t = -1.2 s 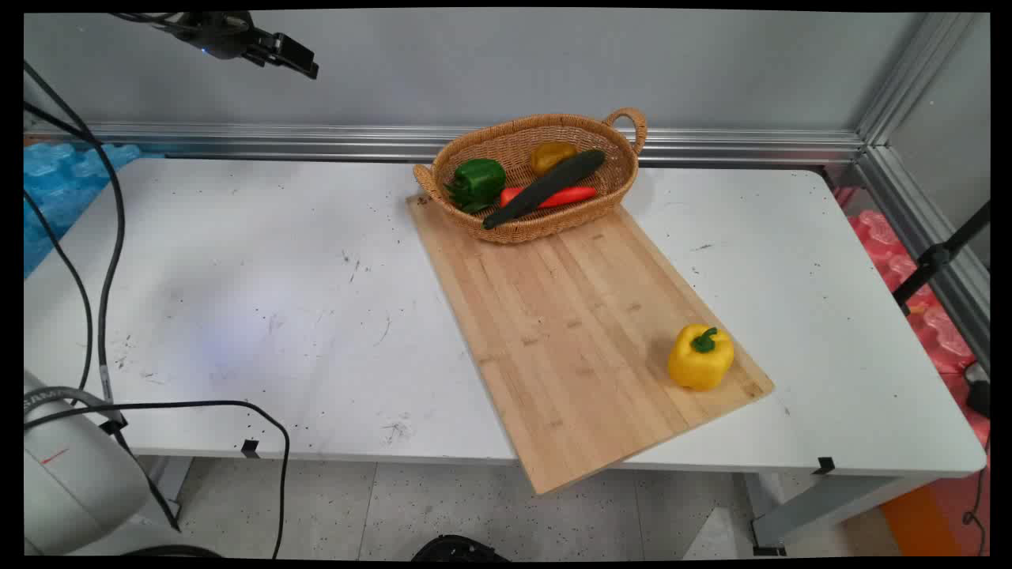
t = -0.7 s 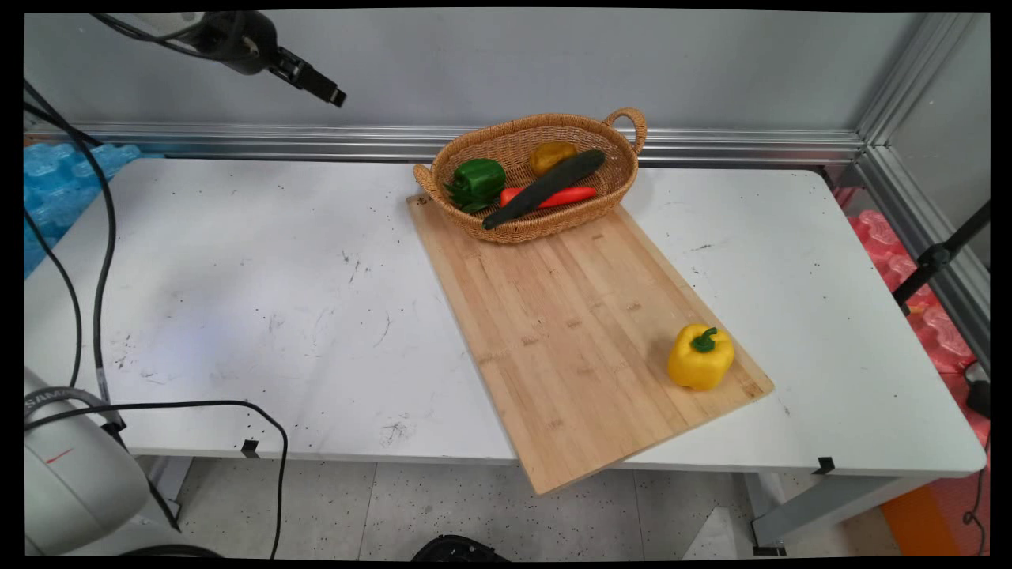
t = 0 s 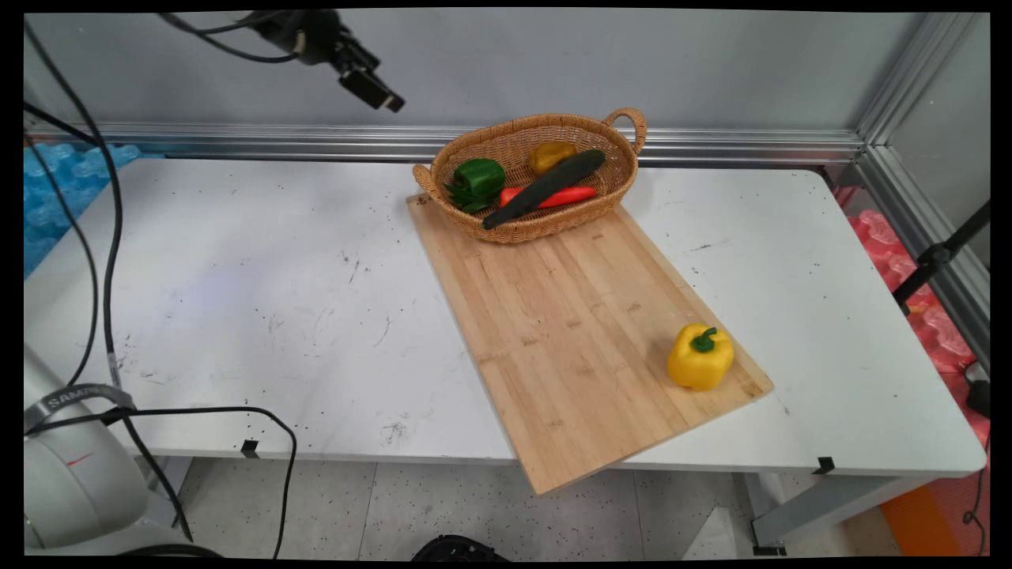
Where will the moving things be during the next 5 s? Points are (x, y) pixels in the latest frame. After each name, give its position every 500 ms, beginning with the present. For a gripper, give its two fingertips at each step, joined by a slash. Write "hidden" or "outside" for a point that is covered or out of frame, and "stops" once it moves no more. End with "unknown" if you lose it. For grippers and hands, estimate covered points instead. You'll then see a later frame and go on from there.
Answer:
yellow-brown potato: (552, 158) (552, 158) (552, 158) (552, 158) (552, 158) (553, 158) (550, 150) (543, 135) (536, 104) (541, 108) (558, 135)
black robot gripper: (397, 107)/(376, 65) (450, 115)/(433, 74) (496, 126)/(481, 90) (531, 148)/(517, 122) (553, 168)/(539, 143) (557, 172)/(544, 149) (554, 165)/(542, 142) (546, 151)/(535, 127) (541, 122)/(528, 94) (548, 126)/(534, 97) (565, 152)/(550, 122)

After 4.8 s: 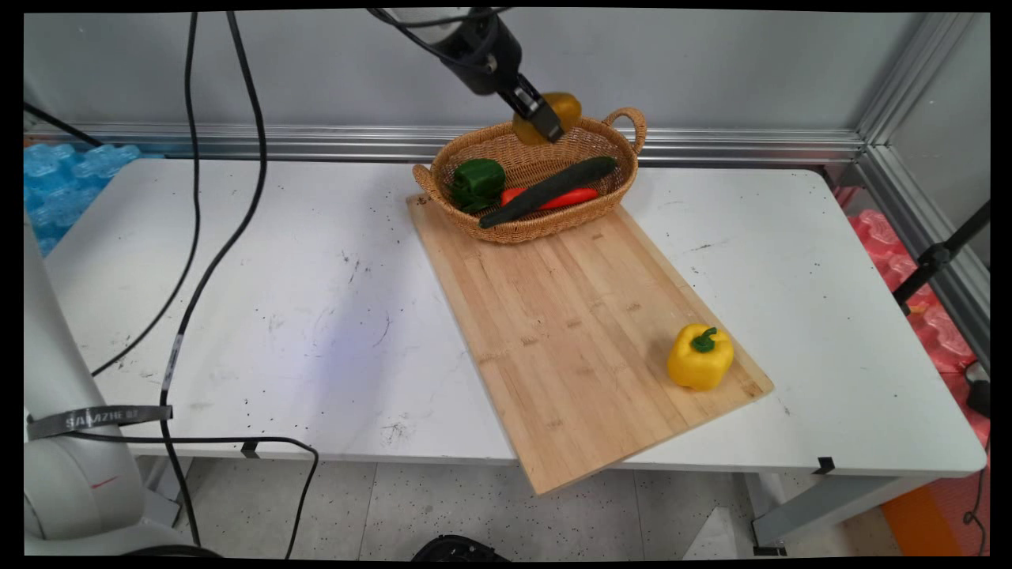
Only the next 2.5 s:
yellow-brown potato: (547, 119) (574, 159) (600, 199) (619, 234) (621, 260) (623, 277)
black robot gripper: (555, 136)/(539, 106) (581, 177)/(566, 146) (607, 218)/(594, 187) (624, 253)/(612, 222) (623, 279)/(613, 247) (621, 296)/(613, 264)

